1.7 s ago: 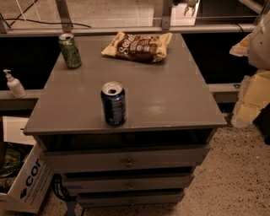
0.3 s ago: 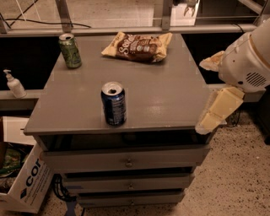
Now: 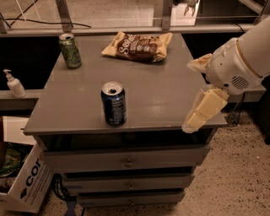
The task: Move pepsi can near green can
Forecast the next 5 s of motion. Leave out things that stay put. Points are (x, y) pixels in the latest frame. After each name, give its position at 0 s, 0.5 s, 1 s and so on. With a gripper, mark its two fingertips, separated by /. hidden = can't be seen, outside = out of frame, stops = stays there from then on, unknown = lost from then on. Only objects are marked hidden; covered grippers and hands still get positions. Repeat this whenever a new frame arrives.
blue Pepsi can: (114, 104) (114, 104) (114, 104) (114, 104) (114, 104) (114, 104) (113, 103) (114, 98) (115, 87) (116, 77) (119, 75)
robot gripper: (186, 130)/(189, 65) (158, 130)/(163, 73) (148, 131)/(154, 76) (145, 130)/(151, 76) (134, 130)/(142, 77) (122, 127)/(132, 77) (111, 120)/(119, 84) (104, 109)/(110, 86) (106, 98)/(111, 77) (107, 87)/(113, 67) (110, 84)/(115, 65)

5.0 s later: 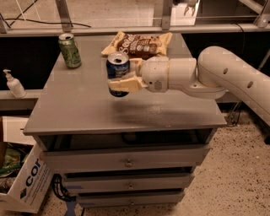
blue Pepsi can: (119, 75) (113, 69) (106, 64) (99, 59) (92, 51) (90, 48) (86, 50) (84, 52) stops
robot gripper: (110, 84)/(115, 65) (104, 78)/(109, 59) (97, 72)/(103, 54) (90, 66)/(96, 49) (84, 58)/(89, 43) (81, 54)/(87, 40) (76, 55)/(82, 41) (75, 57)/(81, 43) (75, 57)/(81, 44) (75, 58)/(81, 45) (76, 64)/(90, 43)

